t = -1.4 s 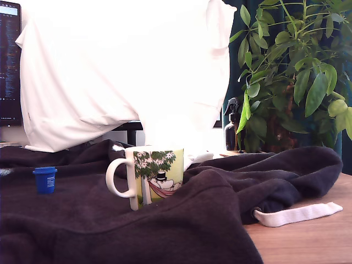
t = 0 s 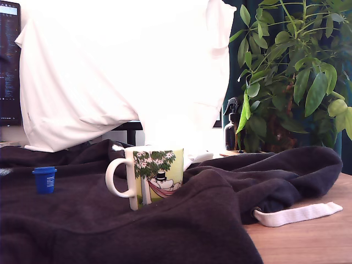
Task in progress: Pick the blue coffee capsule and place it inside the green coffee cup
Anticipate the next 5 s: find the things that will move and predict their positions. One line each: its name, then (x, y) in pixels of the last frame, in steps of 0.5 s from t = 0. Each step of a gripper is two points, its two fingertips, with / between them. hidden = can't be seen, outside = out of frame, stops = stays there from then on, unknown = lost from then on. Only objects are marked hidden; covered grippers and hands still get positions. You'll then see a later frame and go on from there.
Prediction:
blue coffee capsule: (45, 180) (48, 179) (51, 178) (47, 178) (43, 179) (42, 174) (54, 150) (110, 78) (141, 95) hidden hidden
gripper: outside/(11, 66) (37, 127)/(66, 122) (34, 190)/(64, 187) (34, 183)/(64, 182) (31, 178)/(61, 180) (36, 178)/(54, 179) (57, 147)/(71, 145) (117, 77)/(128, 69) (144, 93)/(156, 86) (142, 120)/(161, 112) (126, 92)/(156, 84)

